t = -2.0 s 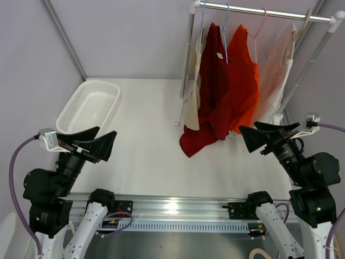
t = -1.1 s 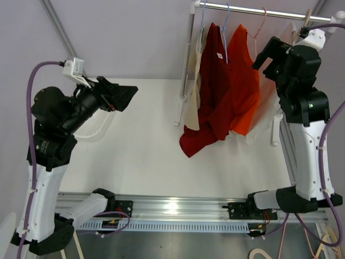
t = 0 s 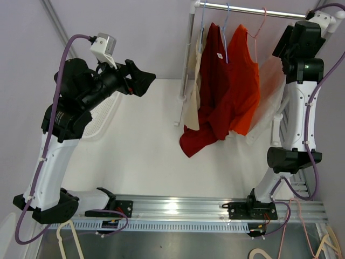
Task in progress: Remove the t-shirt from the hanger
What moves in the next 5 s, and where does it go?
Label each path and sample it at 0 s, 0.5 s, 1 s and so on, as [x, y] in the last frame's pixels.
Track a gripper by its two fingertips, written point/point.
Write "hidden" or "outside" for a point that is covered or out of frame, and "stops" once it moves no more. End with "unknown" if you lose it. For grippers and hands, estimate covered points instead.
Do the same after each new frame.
white t-shirt: [271, 86] [270, 87] [268, 91] [269, 90] [268, 95] [263, 117] [250, 123] [258, 119] [263, 111] [258, 127] [255, 131]
beige plastic hanger: [295, 46] [295, 47] [296, 47] [295, 46] [292, 54] [290, 77] [277, 83] [281, 87] [285, 88] [281, 89] [281, 87]
robot's left gripper: [134, 68]/[155, 75] [134, 68]/[154, 75] [132, 68]/[153, 75] [131, 69]/[152, 76] [132, 70]/[152, 78] [168, 104]/[184, 122] [215, 134]/[226, 160] [240, 130]/[254, 154] [259, 138]/[259, 138] [257, 158]/[257, 158] [240, 170]/[240, 170]
robot's right gripper: [284, 49]/[302, 57] [291, 50]/[296, 52] [294, 51]/[294, 51] [293, 45]/[293, 45] [297, 55]/[297, 55] [291, 77]/[291, 77] [275, 77]/[275, 77] [282, 84]/[282, 84] [284, 86]/[284, 86] [284, 85]/[284, 85] [289, 81]/[289, 81]

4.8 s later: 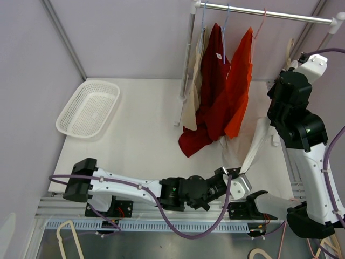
white t-shirt: [254, 132] [257, 128] [258, 116] [246, 129] [237, 135] [233, 140] [177, 116] [133, 84] [112, 66] [91, 97] [93, 105]
beige plastic hanger: [281, 86] [279, 89] [285, 91] [274, 110] [288, 121] [276, 88] [280, 69] [285, 54] [288, 50] [288, 50] [287, 52]
orange t-shirt: [237, 85] [239, 86] [240, 85] [238, 81] [242, 78] [241, 81] [239, 84] stops
robot's left gripper: [248, 167]/[248, 167] [237, 174]/[237, 174] [254, 118]/[254, 118] [244, 109]/[244, 109] [232, 120]/[232, 120] [223, 128]/[223, 128] [166, 60]/[166, 60] [130, 10]/[130, 10] outside outside [58, 20]/[58, 20]
robot's right gripper: [285, 82]/[285, 82] [287, 82]/[287, 82] [288, 78]/[288, 78] [275, 98]/[275, 98] [295, 110]/[295, 110] [277, 79]/[277, 79] [288, 57]/[288, 57] [285, 45]/[285, 45] [293, 40]/[293, 40] [290, 44]/[290, 44] [288, 47]/[288, 47]

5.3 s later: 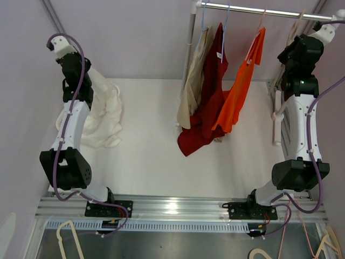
white t-shirt: [94, 111] [94, 115] [94, 117] [94, 118] [94, 119] [94, 119] [94, 119] [94, 118] [97, 119] stops
robot's left gripper: [75, 54]/[75, 54] [82, 83]/[85, 82] [72, 92]/[88, 80] [83, 100]/[102, 90] [101, 117]/[116, 113] [105, 118]/[115, 116] [106, 118]/[111, 117] [108, 117]/[108, 117] [95, 73]/[95, 73] [69, 68]/[73, 65] [77, 87]/[88, 80]
robot's right gripper: [288, 49]/[288, 49] [281, 63]/[289, 67] [288, 57]/[301, 65] [278, 58]/[295, 66] [271, 61]/[288, 69] [267, 65]/[283, 72] [265, 65]/[282, 71] [263, 64]/[280, 71] [255, 60]/[271, 66] [244, 51]/[260, 56] [237, 49]/[250, 53]

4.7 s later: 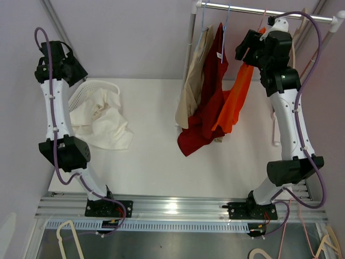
orange t-shirt: [238, 85] [238, 85] [239, 85] [239, 84] [240, 82] [243, 88] [244, 106] [242, 104] [243, 100] [243, 113] [239, 118]
pink wire hanger: [252, 47] [252, 47] [253, 47] [253, 44] [257, 43] [269, 50] [269, 69] [268, 71] [270, 70] [261, 71] [261, 70]
robot's left gripper: [73, 83]/[84, 76] [81, 85]/[93, 79] [96, 79]/[112, 74] [100, 88]/[120, 84] [124, 87]/[143, 91] [156, 92]/[174, 106] [209, 119]/[224, 143] [233, 136]/[246, 159] [250, 130]/[250, 130] [247, 157]/[247, 157] [228, 159]/[228, 159]
robot's right gripper: [238, 49]/[252, 53] [239, 46]/[253, 50] [254, 42]/[258, 43] [254, 45]/[254, 45] [257, 36]/[257, 36] [269, 41]/[269, 41] [263, 66]/[263, 66] [262, 66]/[262, 66] [262, 66]/[262, 66] [261, 67]/[261, 67] [261, 61]/[261, 61]

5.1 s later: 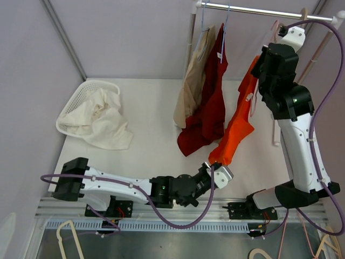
beige plastic hanger: [286, 54] [287, 54] [287, 54] [287, 54] [288, 54] [288, 54] [288, 54] [288, 54] [288, 55] [288, 55] [294, 55]
orange t-shirt: [238, 118] [233, 117] [214, 110] [174, 95] [83, 71] [104, 80] [99, 89] [94, 95] [97, 102] [99, 105] [99, 105]
pink wire hanger: [261, 70] [264, 77] [265, 73] [264, 54] [262, 48] [259, 51] [262, 54] [260, 55] [262, 54] stops
robot's left gripper: [229, 162]/[229, 162] [232, 102]/[232, 102] [233, 97]/[233, 97] [160, 32]/[160, 32] outside [74, 21]/[74, 21] [62, 55]/[62, 55] [44, 71]/[44, 71] [69, 93]/[69, 93] [84, 106]/[97, 99] [87, 95]/[105, 88]
robot's right gripper: [263, 60]/[263, 60] [258, 68]/[258, 68] [267, 57]/[267, 57] [263, 39]/[263, 39] [263, 34]/[263, 34] [261, 41]/[261, 41] [263, 47]/[263, 47] [263, 49]/[267, 50] [257, 53]/[274, 59] [259, 47]/[279, 53] [226, 44]/[242, 47]

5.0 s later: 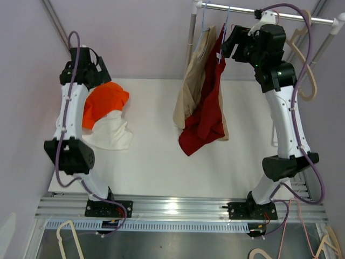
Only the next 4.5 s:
beige plastic hanger: [294, 55] [295, 56] [290, 55] [290, 55] [288, 55] [288, 55] stops
dark red t-shirt: [208, 99] [208, 99] [208, 99] [208, 99] [210, 98] [217, 97] [219, 111] [218, 120] [218, 119] [217, 132]
blue wire hanger: [223, 37] [223, 37] [222, 36] [221, 35] [225, 34] [241, 37] [247, 55] [245, 67] [244, 67] [235, 68]
robot's left gripper: [88, 87]/[107, 80] [118, 70]/[143, 78] [145, 91]/[167, 102] [144, 88]/[166, 99] [149, 90]/[170, 102] [168, 97]/[189, 114] [206, 143]/[219, 168] [213, 133]/[229, 153] [232, 139]/[232, 139] [232, 161]/[232, 161]
robot's right gripper: [222, 46]/[237, 48] [211, 48]/[223, 50] [210, 46]/[219, 46] [221, 43]/[221, 43] [224, 38]/[224, 38] [245, 35]/[245, 35] [247, 69]/[247, 69] [242, 72]/[242, 72] [242, 72]/[242, 72] [234, 69]/[234, 69]

